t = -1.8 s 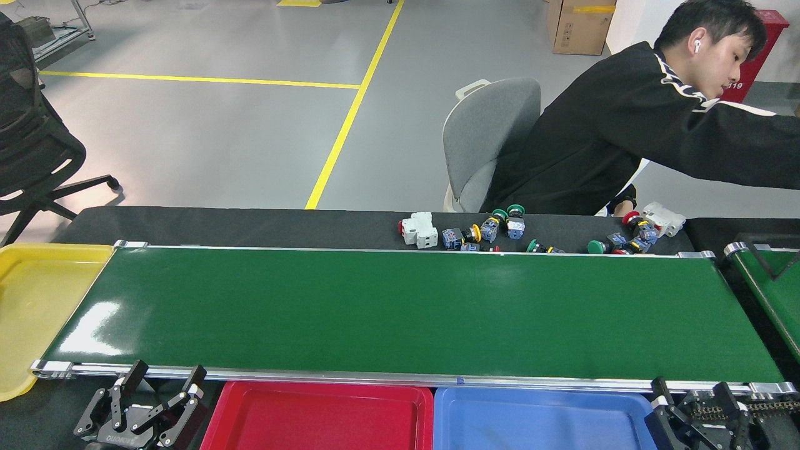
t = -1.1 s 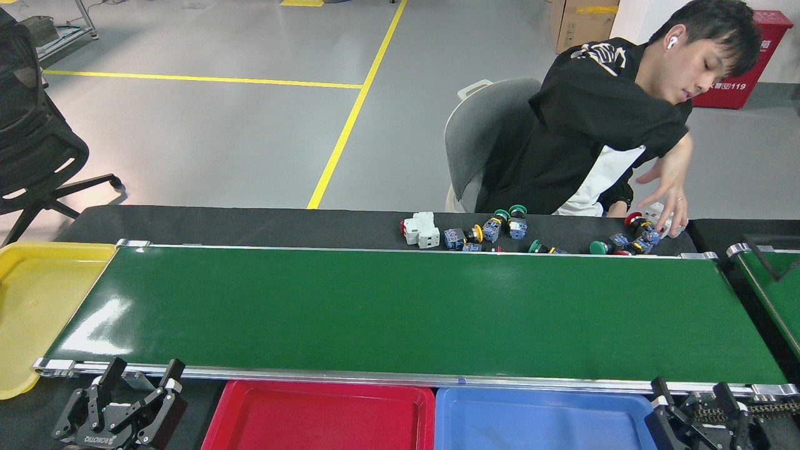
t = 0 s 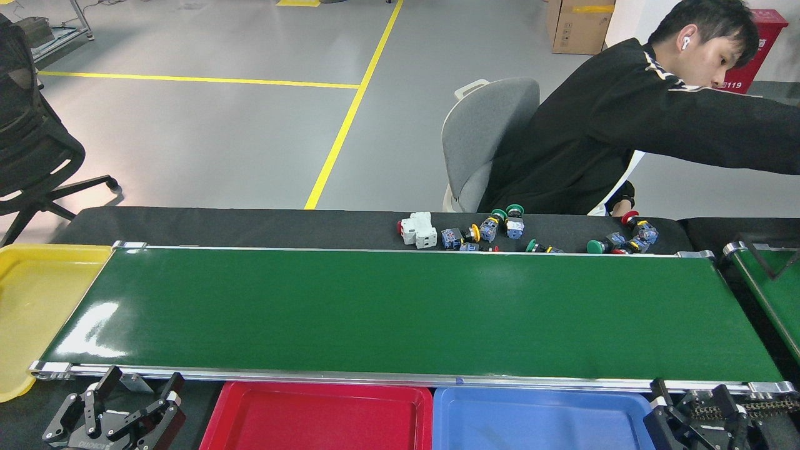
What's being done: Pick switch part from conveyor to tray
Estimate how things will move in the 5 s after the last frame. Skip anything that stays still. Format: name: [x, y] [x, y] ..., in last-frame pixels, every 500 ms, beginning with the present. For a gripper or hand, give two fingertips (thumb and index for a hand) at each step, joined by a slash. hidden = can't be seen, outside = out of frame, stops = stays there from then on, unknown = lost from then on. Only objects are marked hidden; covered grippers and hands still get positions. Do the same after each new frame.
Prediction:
green push-button switch: hidden [797, 288] [785, 294] [763, 298] [706, 298] [660, 301] [638, 299] [608, 290] [587, 285] [464, 352] [364, 421]
red push-button switch: hidden hidden hidden [791, 279] [752, 305] [699, 301] [674, 297] [645, 284] [613, 279] [582, 278] [557, 278]
red push-button switch: hidden hidden hidden hidden [797, 280] [785, 303] [756, 323] [718, 330] [685, 331] [652, 328] [625, 329]
white circuit breaker: hidden hidden hidden hidden hidden hidden [794, 298] [783, 306] [752, 312] [720, 312] [693, 311]
green push-button switch: hidden hidden hidden hidden hidden hidden hidden hidden [772, 352] [745, 350] [715, 350]
red push-button switch: [639, 228] [639, 228] [645, 230] [650, 233] hidden hidden hidden hidden [790, 295] [776, 295] [732, 307]
red push-button switch: [630, 248] [630, 248] [637, 248] [642, 248] hidden hidden hidden hidden hidden [799, 309] [773, 335]
green push-button switch: [491, 224] [491, 224] [493, 224] [494, 225] [496, 225] [499, 226] [501, 228] [513, 232] [539, 226] [628, 193] hidden
green push-button switch: [515, 221] [515, 221] [516, 221] [517, 222] [519, 222] [522, 222] [525, 223] [533, 229] [555, 232] [685, 186] hidden
green push-button switch: [544, 250] [544, 250] [545, 250] [547, 250] [548, 250] [551, 251] [554, 252] [556, 252] [559, 247] [656, 193] hidden
yellow push-button switch: [460, 235] [460, 235] [461, 236] [463, 236] [464, 237] [467, 238] [471, 238] [491, 241] [523, 243] stops
human hand (person's right) on the left: outside [605, 208]/[632, 226] [609, 222]/[628, 242] [612, 234]/[625, 254] outside outside [524, 193]/[531, 216] [547, 236]/[528, 246] [582, 237]/[568, 251] [677, 183]/[688, 195] outside
robot's left gripper: [121, 372]/[179, 378] [122, 373]/[180, 379] [124, 373]/[181, 379] [124, 373]/[182, 379] [125, 373]/[182, 379] [131, 371]/[188, 378] [128, 361]/[185, 369] [123, 356]/[181, 364] [128, 365]/[185, 373] [131, 382]/[188, 390] [131, 382]/[188, 390]
robot's right gripper: [719, 389]/[661, 382] [719, 389]/[661, 382] [719, 389]/[661, 382] [719, 389]/[661, 382] [719, 389]/[661, 382] [721, 368]/[662, 356] [672, 327]/[619, 317] [636, 295]/[592, 289] [587, 285]/[585, 285] [480, 327]/[472, 332] [420, 368]/[378, 405]

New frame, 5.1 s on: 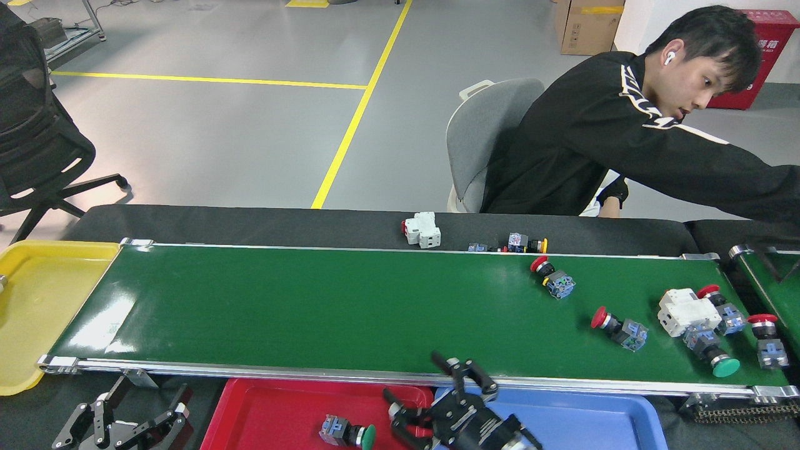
green push-button switch: [348, 432] [339, 435] [341, 435] [341, 435] [343, 434] [337, 435] [330, 436] [307, 441] [295, 443] [293, 445] [289, 446]
red push-button switch: [552, 278] [527, 277] [505, 277] [485, 276] [463, 275] [432, 274] [395, 274] [344, 278] [302, 281] [281, 286] [262, 363]
red push-button switch: [620, 329] [590, 328] [565, 328] [543, 327] [514, 333] [382, 424] hidden hidden hidden hidden hidden
white circuit breaker: [689, 311] [661, 312] [637, 312] [614, 312] [591, 311] [558, 308] [517, 303] [464, 300] [423, 300] [392, 302] [367, 305]
green push-button switch: [710, 350] [680, 349] [654, 350] [630, 349] [606, 349] [570, 345] [528, 340] [475, 334] [433, 333] [401, 333] [349, 392]
red push-button switch: [722, 310] [698, 310] [674, 311] [653, 310] [631, 310] [595, 306] [553, 301] [499, 295] [458, 294] [424, 296] [398, 299]
red push-button switch: [768, 341] [727, 346] [700, 346] [677, 346] [652, 346] [617, 341] [573, 335] [519, 326] [479, 319] [446, 316] [421, 318]
green push-button switch: hidden [796, 275] [790, 289] [748, 297] [710, 302] [674, 296] [632, 290] [575, 278] [532, 274] [503, 276] [481, 280]
green push-button switch: hidden hidden hidden [791, 310] [768, 325] [698, 325] [634, 319] [574, 307] [531, 303] [502, 304] [478, 308]
green push-button switch: hidden hidden hidden hidden [769, 309] [741, 311] [695, 303] [636, 288] [591, 281] [562, 282] [539, 286]
yellow push-button switch: [528, 244] [528, 244] [530, 245] [542, 243] [535, 245] [583, 235] [640, 186] [760, 235] [757, 244] [721, 244] [687, 253]
white circuit breaker: [421, 230] [425, 231] [445, 237] [474, 241] [483, 243] [545, 239] [606, 207] [756, 266] [783, 291] [760, 292] [726, 304]
human hand (person's right) on the left: outside [646, 192]/[675, 213] [554, 218]/[538, 240] [542, 226]/[520, 252] [543, 229]/[531, 252] [589, 226]/[579, 240] [626, 186]/[638, 192] [685, 182]/[706, 188] [502, 196]/[500, 206] outside outside
robot's left gripper: [131, 382]/[188, 389] [134, 391]/[190, 398] [131, 395]/[188, 402] [133, 397]/[190, 405] [135, 385]/[191, 393] [268, 312]/[314, 337] [287, 309]/[333, 328] [296, 291]/[342, 303] [290, 283]/[335, 291] [284, 285]/[287, 285] [255, 339]/[259, 340]
robot's right gripper: [430, 359]/[386, 393] [658, 353]/[601, 347] [636, 368]/[580, 366] [559, 317]/[531, 318] [516, 324]/[515, 324] [393, 399]/[357, 441] [403, 367]/[356, 401] [538, 358]/[485, 363] [451, 325]/[405, 335] [401, 329]/[399, 329] [395, 382]/[356, 422]

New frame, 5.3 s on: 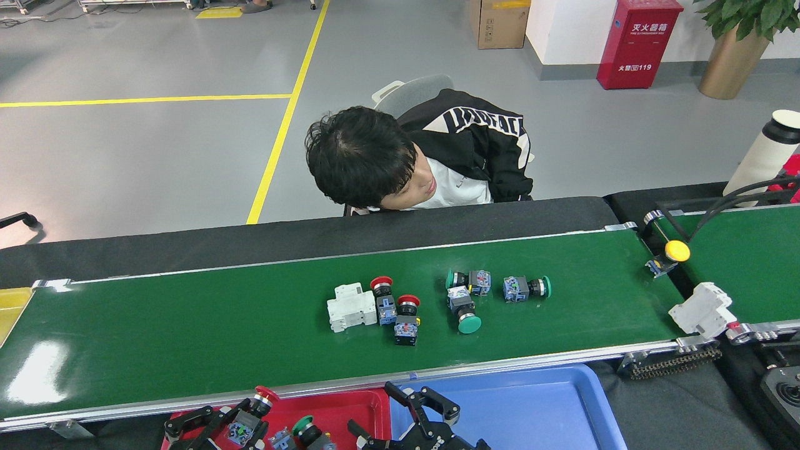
red push-button switch: [250, 419] [250, 441] [255, 439] [257, 438] [254, 438] [249, 441] [249, 441] [250, 441] [252, 440] stops
white circuit breaker: [352, 307] [330, 311] [315, 311] [295, 310] [267, 309] [237, 312] [213, 344] [193, 386] [410, 426] [447, 437] [450, 442]
red push-button switch: [384, 301] [364, 304] [348, 305] [328, 305] [301, 301] [274, 293] [251, 292] [228, 295] [207, 294] [193, 292] [169, 293]
red push-button switch: [406, 320] [385, 322] [368, 325] [348, 325] [318, 326] [292, 320] [268, 319] [244, 321] [222, 321] [206, 318] [181, 320]
green push-button switch: [469, 283] [449, 284] [435, 287] [417, 289] [386, 290] [352, 294] [326, 297] [304, 300] [283, 300] [267, 299] [244, 300]
green push-button switch: [464, 310] [443, 312] [427, 316] [407, 317] [384, 316] [364, 393] hidden hidden hidden hidden hidden
green push-button switch: [526, 289] [508, 291] [493, 295] [475, 297] [443, 298] [408, 301] [382, 303] [360, 306] [338, 307] [321, 307] [297, 310]
yellow push-button switch: [668, 259] [649, 259] [638, 266] [619, 275] [589, 273] [554, 269] [529, 271] [509, 275] [483, 267] [466, 267] [443, 268]
white circuit breaker: [705, 312] [684, 324] [668, 329] [651, 342] [620, 307] [582, 302] [557, 304] [536, 308] [512, 296] [497, 283] [474, 282]
red push-button switch: hidden hidden [528, 206] [564, 273] [534, 275] [499, 275] [476, 277] [456, 280] [435, 282] [419, 284] [451, 272]
human hand (person's right) on the left: outside outside [534, 199]/[525, 219] [669, 308]/[674, 337] [566, 192]/[563, 213] outside outside outside outside outside outside
human hand (person's left) on the right: outside outside outside outside outside [516, 199]/[526, 206] [518, 199]/[529, 207] [521, 200]/[532, 207] [527, 201]/[538, 209] [535, 203]/[546, 211] [535, 204]/[546, 211]
robot's left gripper: [245, 405]/[271, 428] [175, 399]/[225, 422] [87, 425]/[150, 418] [203, 342]/[255, 351] [241, 322]/[289, 329] [239, 305]/[246, 305] [181, 323]/[187, 324] [201, 380]/[207, 383] [436, 425]/[440, 433] [441, 418]/outside [404, 389]/[433, 444]
robot's right gripper: [393, 388]/[351, 431] [517, 334]/[466, 342] [534, 361]/[482, 370] [426, 321]/[396, 331] [391, 323]/[391, 323] [397, 380]/[363, 425] [426, 346]/[383, 377] [553, 354]/[502, 361] [483, 294]/[437, 303] [444, 283]/[421, 290] [416, 279]/[414, 280]

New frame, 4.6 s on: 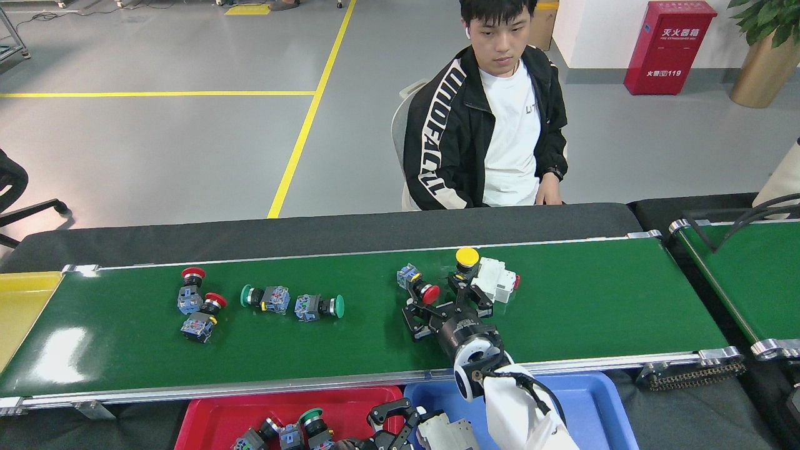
green push-button switch: [291, 440] [291, 441] [290, 441] [287, 443] [276, 446] [266, 448] [268, 448] [278, 446] stops
red push-button switch: [256, 436] [256, 436] [256, 436] [253, 439] [245, 443] [238, 444] [240, 444] [247, 442] stops
white circuit breaker: [448, 437] [450, 443] [452, 447] [449, 448] [437, 447] [430, 444] [432, 444] [440, 446] stops
green push-button switch: [316, 430] [315, 430] [315, 430] [312, 432] [299, 436] [291, 438] [292, 438] [301, 436] stops
red push-button switch: [191, 291] [166, 294] [142, 295] [110, 301] [65, 314] [23, 325] hidden [0, 329] [0, 329] hidden hidden
red push-button switch: [204, 318] [178, 321] [152, 323] [119, 328] [74, 342] [41, 352] [27, 368] [61, 405] [149, 428] [213, 434] [240, 444]
green push-button switch: [265, 299] [241, 300] [216, 302] [184, 308] [142, 319] [103, 329] [76, 330] [66, 324] [48, 321] [22, 327] [2, 336]
green push-button switch: [319, 307] [294, 310] [269, 312] [237, 316] [196, 326] [157, 334] [131, 337] [118, 332] [99, 329] [72, 332] [46, 335]
yellow push-button switch: [464, 267] [440, 268] [417, 270] [387, 272] [349, 276] [312, 280] [287, 283] [273, 283] [255, 284] [227, 286] [200, 289]
white circuit breaker: [495, 281] [471, 282] [447, 283] [417, 284] [379, 287] [344, 291] [319, 294] [305, 294] [287, 295] [260, 298] [234, 300]
red push-button switch: [418, 284] [456, 271] [495, 294] [446, 373] [342, 420] [338, 439] [345, 442] [354, 441] stops
human hand (person's left) on the right: [536, 204]/[548, 211] [535, 204]/[546, 211] [534, 204]/[545, 211] [530, 203]/[541, 210] [514, 199]/[525, 207] [502, 197]/[513, 204] [503, 197]/[515, 204] [517, 199]/[528, 207] [526, 201]/[538, 209] stops
robot's left gripper: [437, 415]/outside [382, 372]/[413, 423] [128, 360]/[182, 372] [78, 394]/[139, 383] [24, 375]/[86, 359] [36, 352]/[46, 350] [15, 362]/[19, 361] [83, 408]/[89, 408] [171, 425]/[182, 431] [198, 428]/outside [146, 423]/[197, 445]
robot's right gripper: [436, 279]/[422, 284] [415, 273]/[412, 274] [547, 312]/[544, 314] [461, 366]/[455, 373] [403, 349]/[368, 391] [558, 308]/[512, 315] [598, 344]/[549, 348] [625, 346]/[574, 346] [639, 348]/[588, 347] stops

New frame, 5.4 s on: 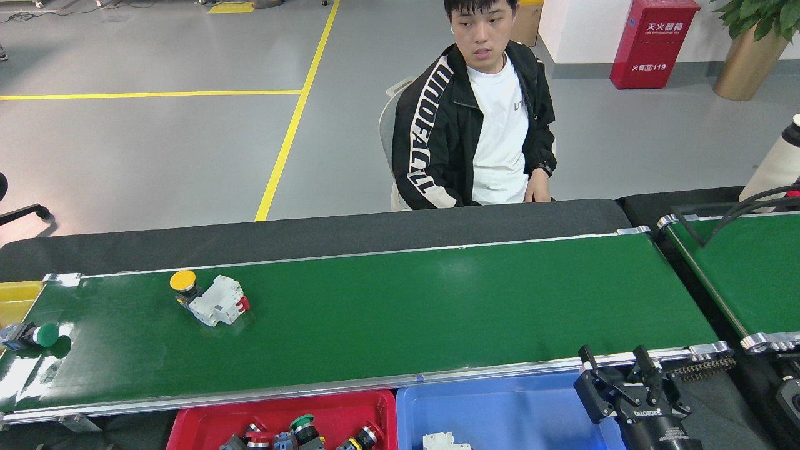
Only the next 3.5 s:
green push-button switch: [284, 445] [280, 446] [262, 449] hidden hidden hidden [262, 449] [268, 449]
red push-button switch: [251, 441] [246, 443] [228, 447] [221, 449] [220, 449] [222, 449] [229, 446] [234, 445]
white circuit breaker: [445, 447] [441, 447] [425, 445] [418, 444] [417, 444] [420, 444] [425, 444] [430, 445]
green push-button switch: [306, 435] [301, 436] [283, 440] [276, 442] [274, 442] [276, 442] [284, 440] [290, 439]
red push-button switch: [240, 444] [235, 445] hidden hidden hidden hidden hidden [222, 449]
green push-button switch: [30, 336] [0, 341] hidden hidden hidden hidden hidden hidden
yellow push-button switch: [185, 290] [150, 295] [93, 314] [54, 326] [47, 334] [25, 346] [10, 368] [100, 432]
white circuit breaker: [219, 301] [185, 307] [134, 324] [100, 336] [82, 345] [73, 351] [75, 356] [58, 355]
red push-button switch: [359, 440] [355, 441] [340, 443] [333, 444] [332, 444] [334, 444] [340, 442] [345, 442]
human hand (person's left) on the right: [526, 201]/[538, 209] [520, 200]/[531, 207] [491, 196]/[503, 204] [480, 195]/[492, 202] [478, 195]/[489, 202] [480, 195]/[491, 202] [490, 196]/[501, 204] [499, 198]/[510, 205]
robot's left gripper: [53, 449]/[117, 449] [82, 366]/[140, 362] [42, 343]/[100, 332] [49, 323]/[91, 314] [60, 317]/[67, 316] [41, 323]/[48, 322] [34, 339]/[41, 338] [90, 354]/[96, 355]
robot's right gripper: [639, 351]/[588, 350] [638, 350]/[588, 350] [623, 337]/[573, 341] [618, 337]/[569, 342] [612, 337]/[564, 343] [612, 338]/[564, 344] [613, 340]/[565, 346] [630, 339]/[580, 343]

